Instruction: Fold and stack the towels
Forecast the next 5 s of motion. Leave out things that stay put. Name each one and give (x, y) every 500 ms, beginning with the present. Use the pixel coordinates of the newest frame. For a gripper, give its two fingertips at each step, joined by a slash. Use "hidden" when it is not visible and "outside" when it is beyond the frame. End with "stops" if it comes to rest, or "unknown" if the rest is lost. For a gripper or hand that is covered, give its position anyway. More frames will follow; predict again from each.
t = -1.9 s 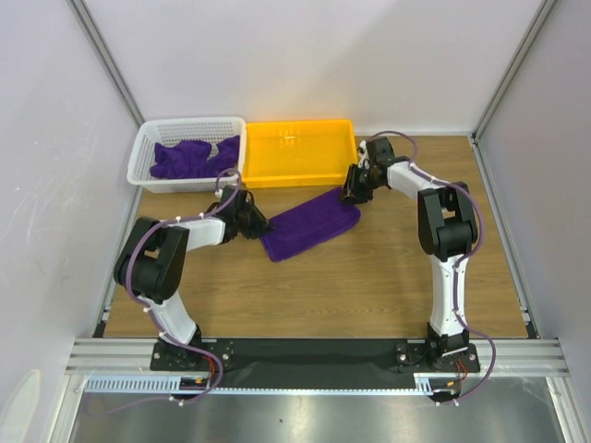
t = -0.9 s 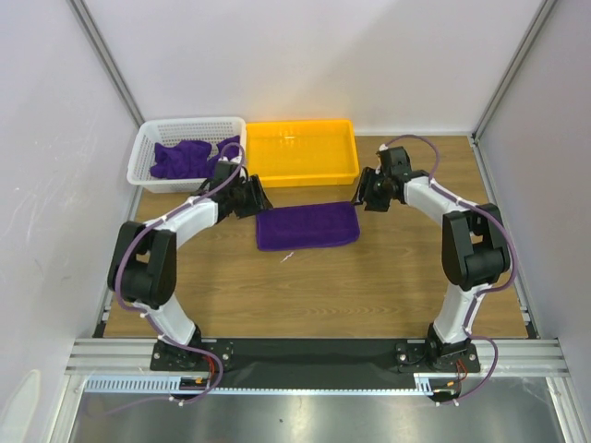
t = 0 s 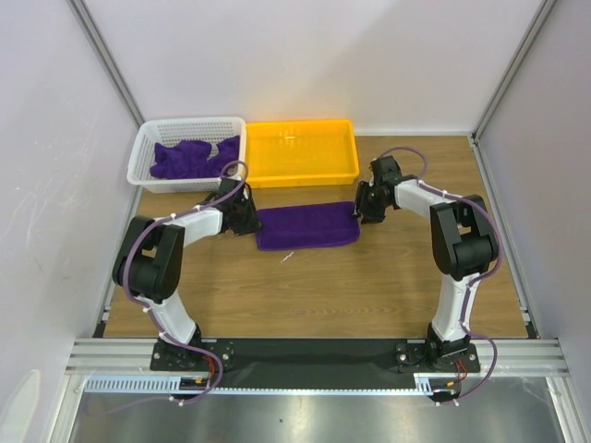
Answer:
purple towel: (307, 226) (307, 225) (304, 194) (302, 165) (301, 157) stops
robot's left gripper: (256, 230)/(262, 228) (262, 226)/(262, 226) (260, 187)/(260, 187) (257, 140)/(257, 140) (259, 151)/(259, 151) (260, 155)/(267, 152) (246, 126)/(268, 118) (186, 125)/(217, 114) (182, 216)/(209, 200) (169, 191)/(191, 171) (183, 147)/(204, 137)
robot's right gripper: (351, 219)/(361, 222) (352, 221)/(352, 221) (351, 183)/(351, 183) (342, 136)/(342, 136) (347, 150)/(347, 150) (342, 151)/(347, 152) (340, 117)/(363, 121) (366, 107)/(394, 112) (363, 192)/(387, 203) (367, 158)/(392, 168) (375, 157)/(400, 168)

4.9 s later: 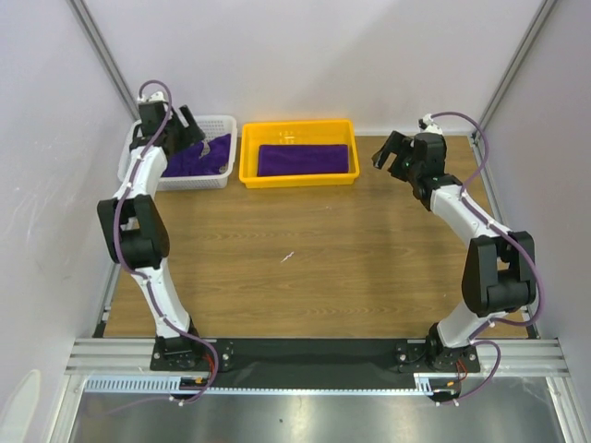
purple towel: (207, 159) (207, 159) (205, 157) (199, 130) (232, 135) (283, 242) (309, 287) stops
robot's left gripper: (182, 146)/(203, 135) (199, 166)/(219, 157) (211, 154)/(211, 154) (195, 111)/(195, 111) (228, 106)/(228, 106) (294, 233)/(294, 233) (293, 272)/(319, 277) (250, 295)/(276, 289) (262, 311)/(281, 303) (271, 311)/(284, 305) (271, 301)/(271, 301)
robot's right gripper: (374, 157)/(399, 168) (376, 148)/(401, 160) (375, 139)/(400, 152) (373, 141)/(398, 153) (387, 141)/(414, 154) (390, 199)/(416, 213) (391, 230)/(413, 244) (367, 243)/(389, 255) (344, 253)/(367, 258) (332, 257)/(350, 258) (341, 259)/(341, 259)

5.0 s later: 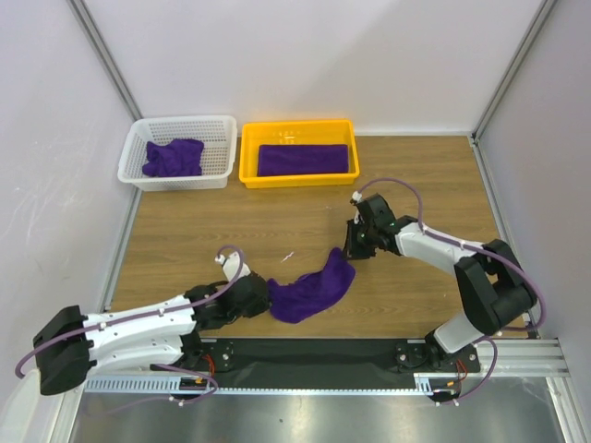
purple towel: (312, 289) (307, 246) (309, 233) (334, 261) stops
robot's left gripper: (271, 299)/(271, 299) (252, 252)/(252, 252) (238, 240)/(238, 240) (277, 267)/(277, 267) (301, 276)/(301, 276) (284, 264)/(310, 265) (300, 228)/(321, 232) (305, 237)/(323, 238) (311, 239)/(321, 239) (320, 234)/(320, 234) (319, 232)/(319, 232)
robot's right gripper: (342, 258)/(342, 258) (367, 200)/(367, 200) (383, 210)/(383, 210) (393, 237)/(393, 237) (382, 220)/(384, 221) (375, 224)/(396, 233) (371, 260)/(388, 271) (368, 265)/(383, 275) (360, 274)/(374, 282) (354, 277)/(366, 284) (351, 281)/(362, 287)

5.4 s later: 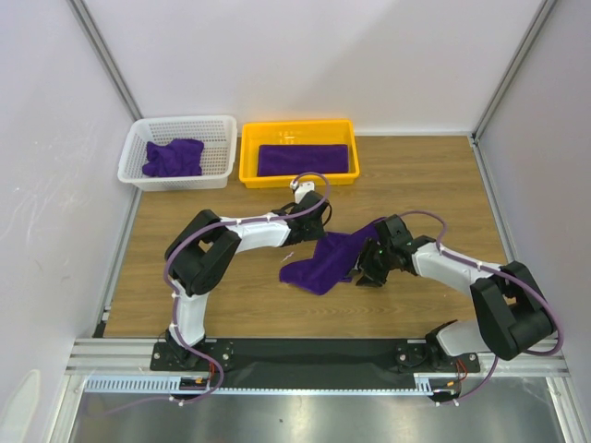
robot's left gripper: (319, 232)/(319, 232) (318, 230)/(318, 230) (317, 230)/(317, 230) (300, 228)/(300, 228) (277, 225)/(277, 225) (277, 212)/(285, 213) (289, 236)/(307, 235) (307, 278)/(309, 279) (294, 297)/(294, 297) (286, 302)/(286, 302) (285, 287)/(301, 288)
robot's right gripper: (346, 275)/(356, 282) (344, 279)/(352, 284) (348, 275)/(348, 275) (370, 280)/(370, 280) (392, 302)/(392, 302) (387, 291)/(398, 297) (364, 210)/(372, 214) (362, 215)/(364, 216) (365, 213)/(366, 214) (368, 211)/(369, 212) (360, 206)/(374, 212)

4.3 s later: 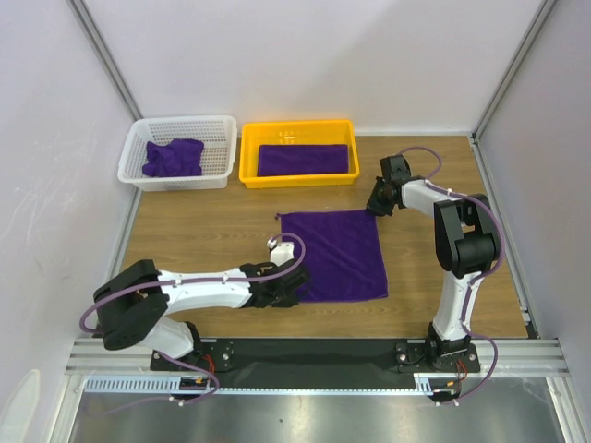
purple towel: (332, 257) (330, 257) (329, 258) (329, 258) (329, 258) (329, 258) (329, 258) (329, 258) (324, 254) (319, 249) (320, 244)
robot's left gripper: (291, 299)/(291, 299) (283, 301)/(286, 301) (273, 289)/(296, 285) (274, 306)/(288, 300) (280, 304)/(289, 299) (276, 303)/(285, 298) (277, 301)/(279, 300) (278, 298)/(278, 298) (272, 298)/(272, 298) (264, 272)/(264, 272) (252, 231)/(252, 231)
robot's right gripper: (367, 212)/(369, 212) (363, 211)/(370, 214) (367, 236)/(384, 245) (374, 279)/(389, 289) (374, 287)/(388, 296) (374, 289)/(386, 297) (376, 291)/(384, 297) (376, 292)/(382, 297) (379, 295)/(379, 295) (383, 252)/(383, 252) (393, 197)/(393, 197)

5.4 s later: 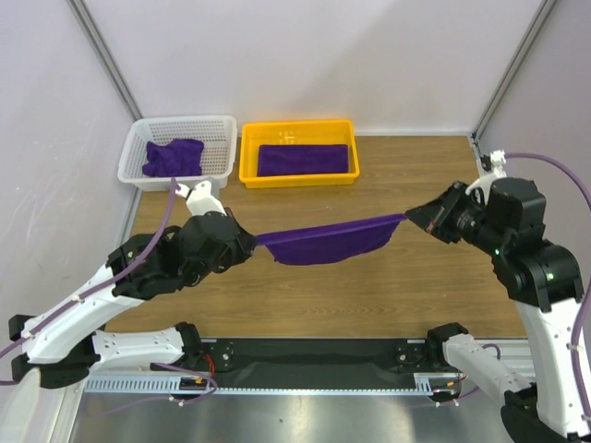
purple towel: (330, 241) (328, 266) (326, 274) (324, 253) (324, 248) (325, 253) (325, 263) (326, 265) stops
robot's left gripper: (256, 239)/(256, 239) (260, 246)/(260, 246) (259, 244)/(259, 244) (270, 214)/(270, 214) (272, 208)/(272, 208) (273, 234)/(273, 234) (268, 263)/(268, 263) (271, 281)/(271, 281) (271, 286)/(271, 286) (264, 288)/(271, 286) (257, 248)/(284, 242)
robot's right gripper: (408, 211)/(408, 211) (417, 229)/(417, 229) (389, 236)/(389, 236) (376, 202)/(376, 202) (373, 195)/(373, 195) (378, 214)/(378, 214) (384, 252)/(384, 252) (385, 274)/(385, 274) (383, 284)/(383, 284) (380, 284)/(385, 286) (373, 235)/(388, 242)

